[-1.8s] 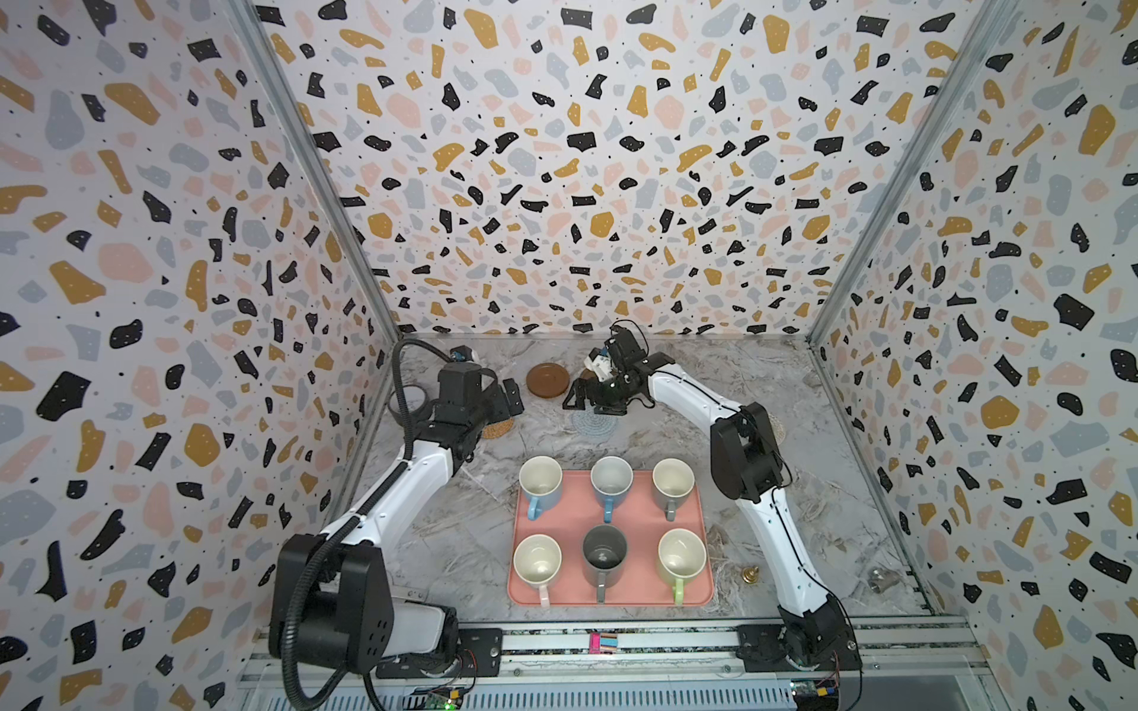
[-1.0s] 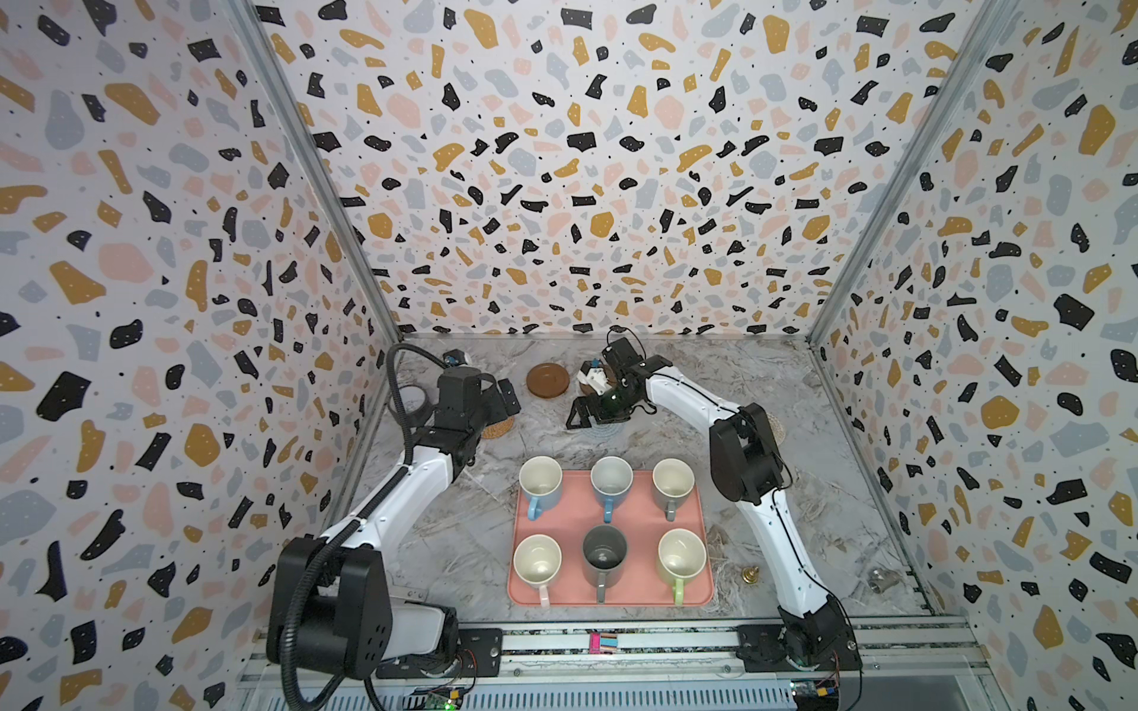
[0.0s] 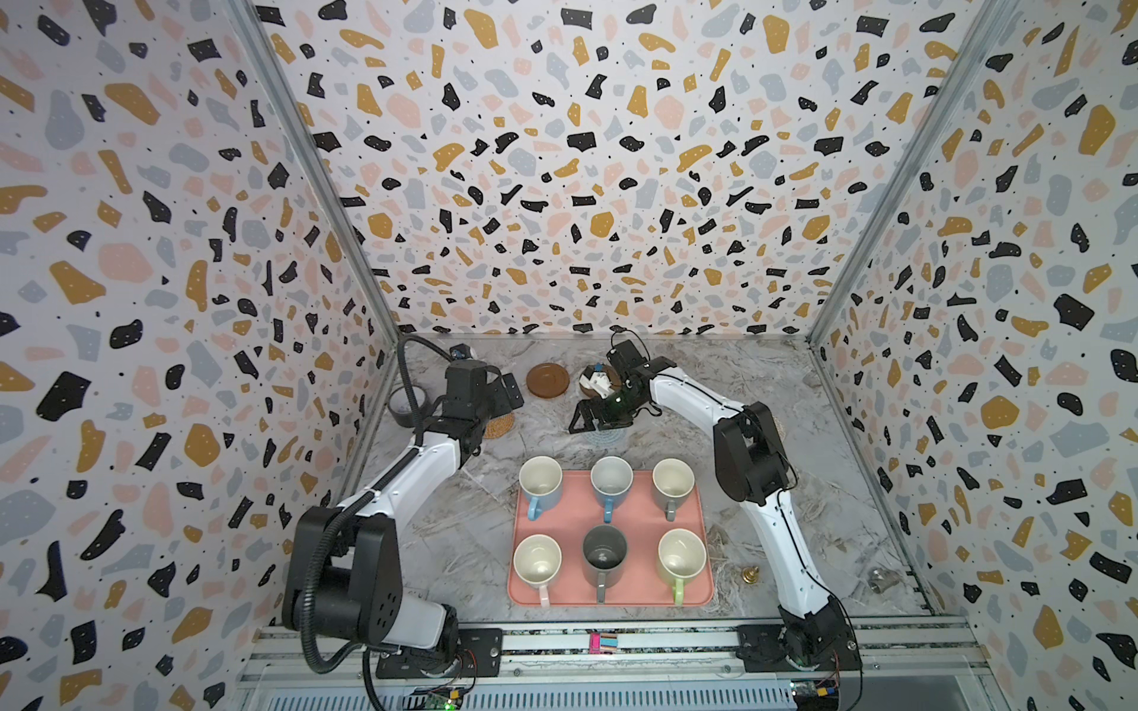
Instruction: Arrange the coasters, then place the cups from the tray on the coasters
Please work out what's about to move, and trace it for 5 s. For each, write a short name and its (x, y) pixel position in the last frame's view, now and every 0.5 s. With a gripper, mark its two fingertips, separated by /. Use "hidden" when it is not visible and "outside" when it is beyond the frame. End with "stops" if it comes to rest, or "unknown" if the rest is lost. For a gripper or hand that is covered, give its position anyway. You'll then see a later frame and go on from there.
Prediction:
right gripper: (571, 430)/(594, 430) (567, 427)/(592, 427) (567, 427)/(592, 427) (567, 425)/(592, 427) (588, 383)/(610, 389) (598, 368)/(620, 375) (600, 373)/(623, 379) (602, 378)/(625, 384) stops

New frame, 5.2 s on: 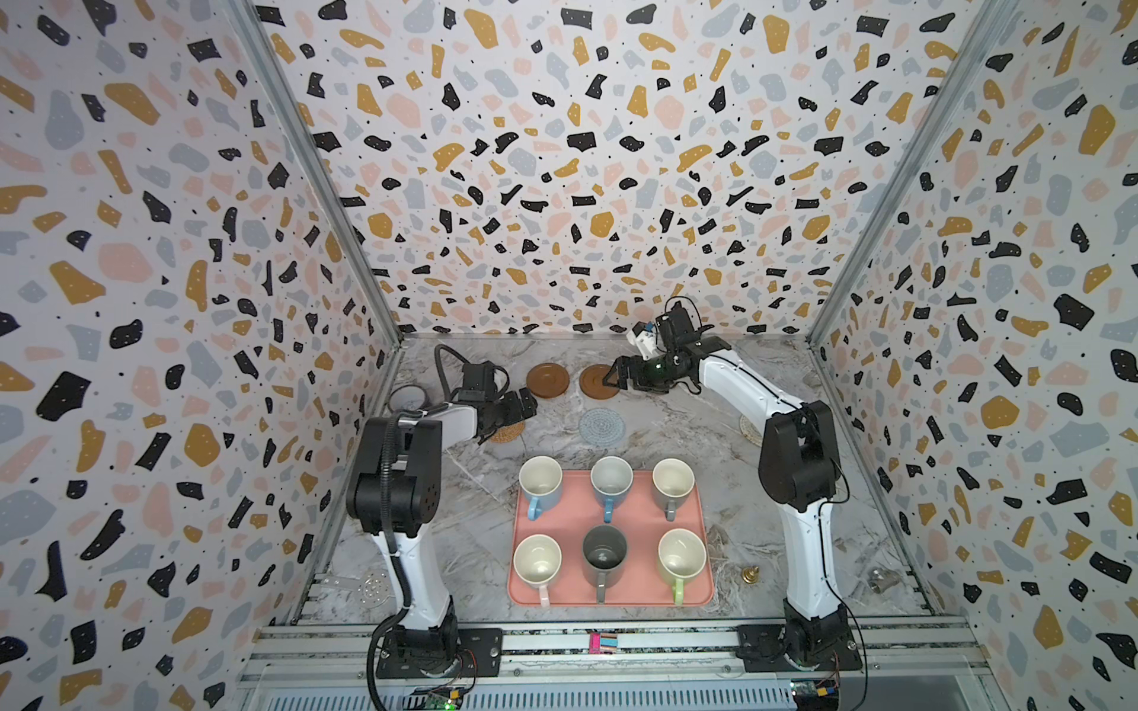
orange wicker coaster: (503, 425) (525, 426) (542, 427) stops
left gripper: (528, 389)/(537, 412) (548, 391)/(557, 415) (565, 393)/(574, 416) (569, 393)/(578, 416) (569, 392)/(579, 415) (569, 387)/(579, 410) (569, 379)/(578, 403) stops
right gripper: (603, 382)/(626, 389) (603, 382)/(626, 389) (603, 382)/(626, 389) (603, 382)/(626, 389) (603, 383)/(626, 391) (610, 382)/(632, 390) (621, 380)/(643, 388) (663, 381)/(681, 390) (721, 392)/(734, 401) (728, 405)/(740, 413) (709, 409)/(723, 418)

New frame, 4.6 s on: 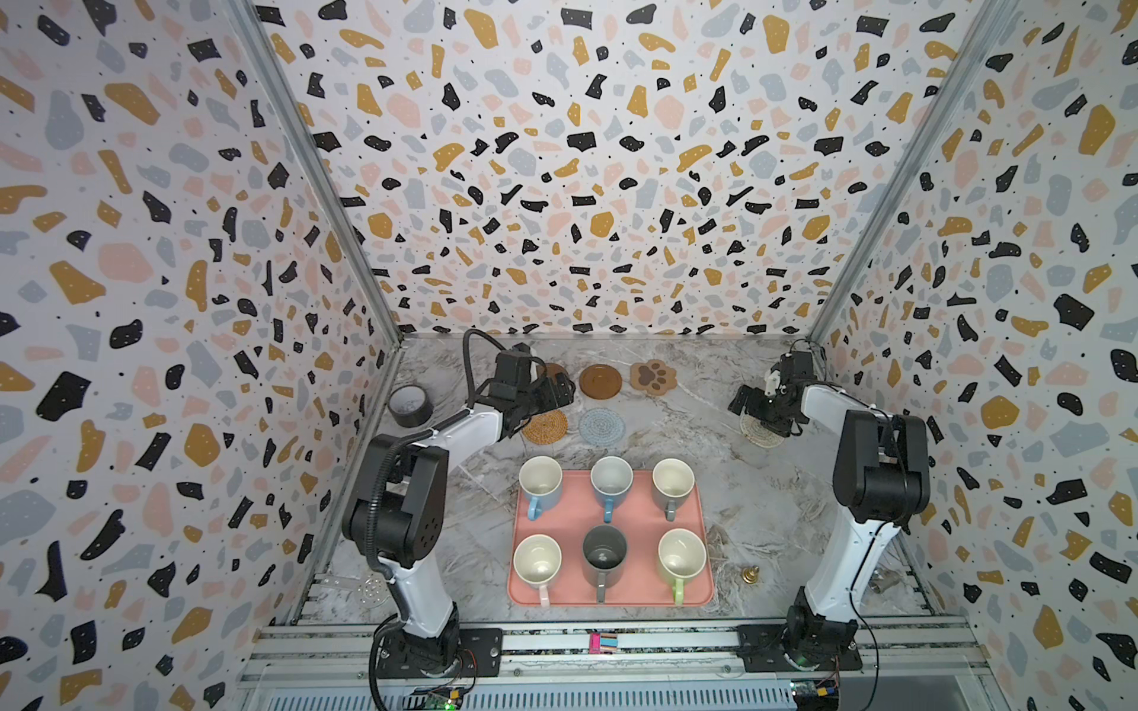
cream woven coaster: (761, 428) (741, 427) (710, 428) (677, 432) (666, 430) (660, 428) stops
right gripper: (727, 407)/(740, 416) (705, 409)/(719, 418) (674, 413)/(689, 422) (645, 416)/(661, 423) (634, 414)/(652, 421) (628, 412)/(647, 419) (626, 410)/(645, 417) (624, 404)/(644, 411) (630, 390)/(650, 397) (644, 381)/(663, 390) (645, 380)/(665, 389)

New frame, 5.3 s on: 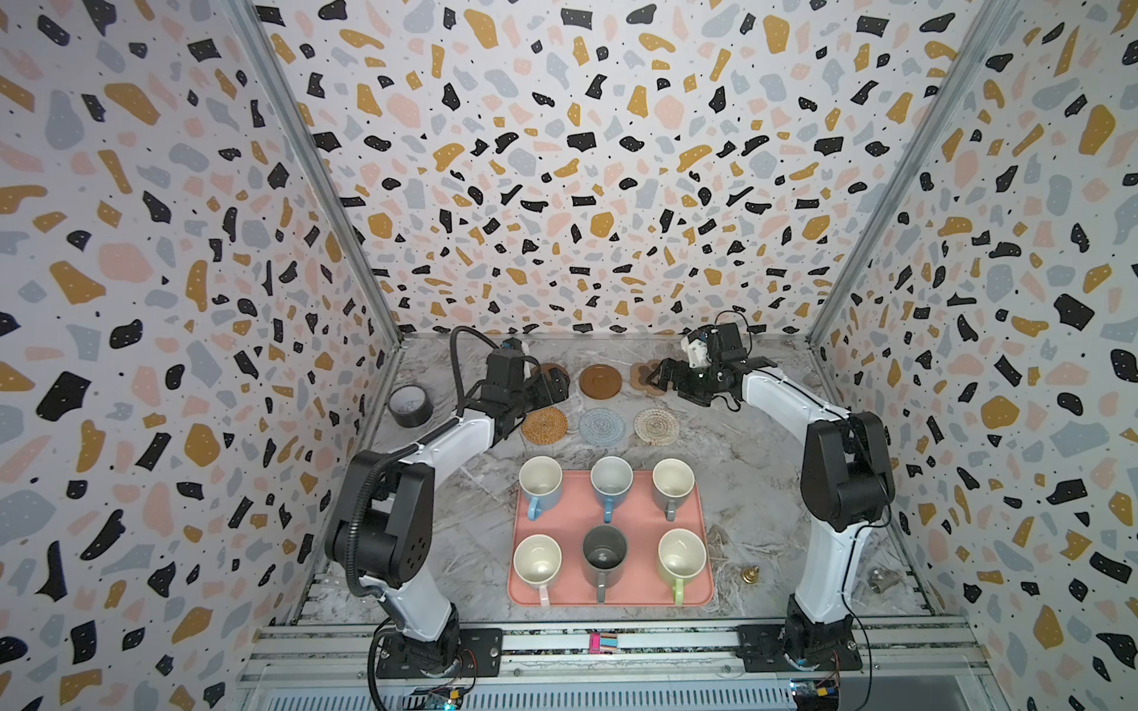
left gripper: (560, 368)/(569, 396) (548, 360)/(555, 388) (526, 355)/(533, 385) (480, 381)/(496, 413) (452, 412)/(476, 443) (449, 415)/(473, 446) (450, 414)/(473, 447) (450, 419)/(473, 453) (456, 415)/(477, 449) (465, 405)/(482, 440) (480, 393)/(494, 427)
right gripper: (645, 380)/(665, 389) (672, 374)/(687, 386) (703, 371)/(712, 387) (736, 391)/(738, 413) (756, 418)/(750, 445) (765, 424)/(754, 453) (764, 420)/(753, 450) (760, 422)/(748, 451) (740, 418)/(732, 446) (711, 410)/(709, 438) (686, 418)/(689, 447)

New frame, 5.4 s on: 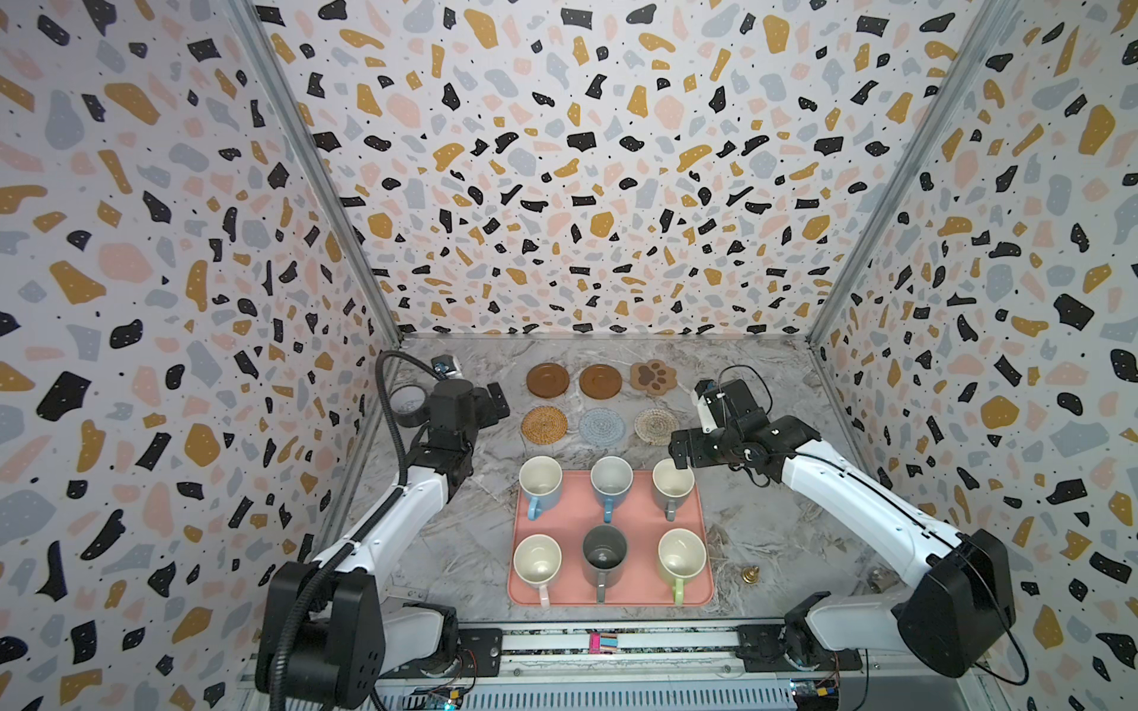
left gripper: (496, 382)/(509, 414) (514, 375)/(526, 407) stops
right gripper: (670, 439)/(676, 467) (658, 457)/(663, 485) (656, 482)/(665, 510) (656, 491)/(664, 518) (659, 492)/(668, 517) (666, 490)/(674, 514) stops

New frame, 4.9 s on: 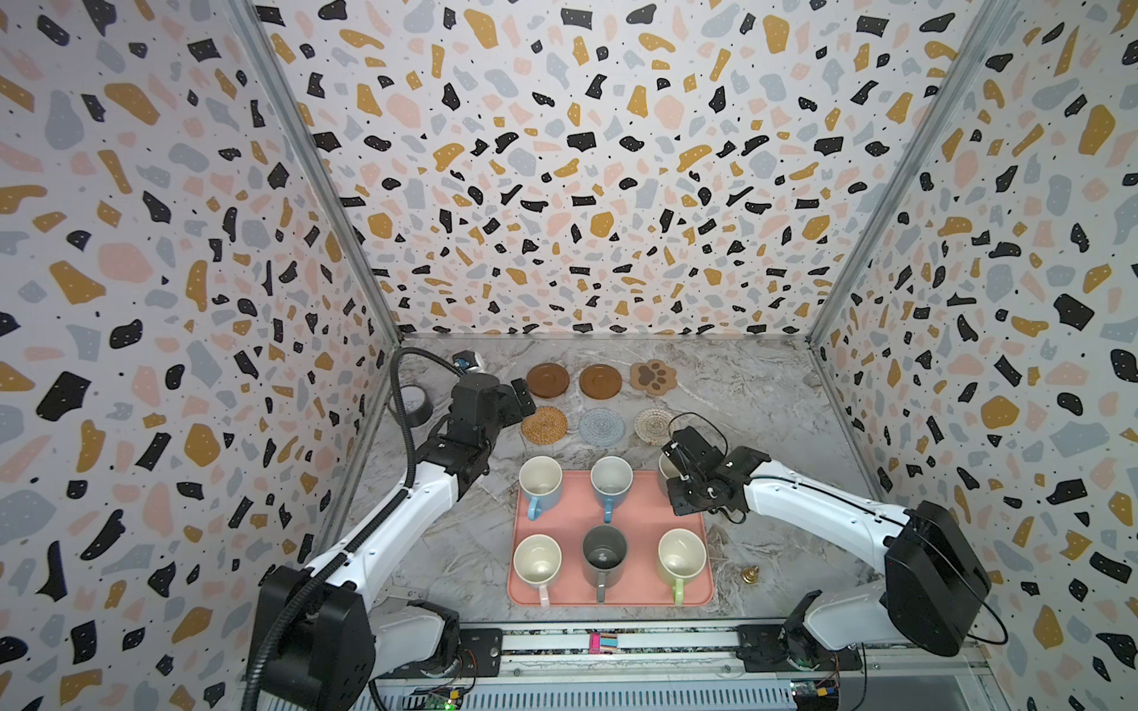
grey mug with cream interior: (677, 473) (676, 471) (672, 457) (670, 434) (667, 403) (666, 375) (664, 362) (657, 358) stops
right gripper: (669, 494)/(676, 514) (669, 492)/(676, 512) (667, 480)/(674, 499) (667, 459)/(674, 478) (666, 425)/(673, 444) (666, 394)/(673, 412) (666, 378)/(673, 395) (659, 370)/(666, 386) stops

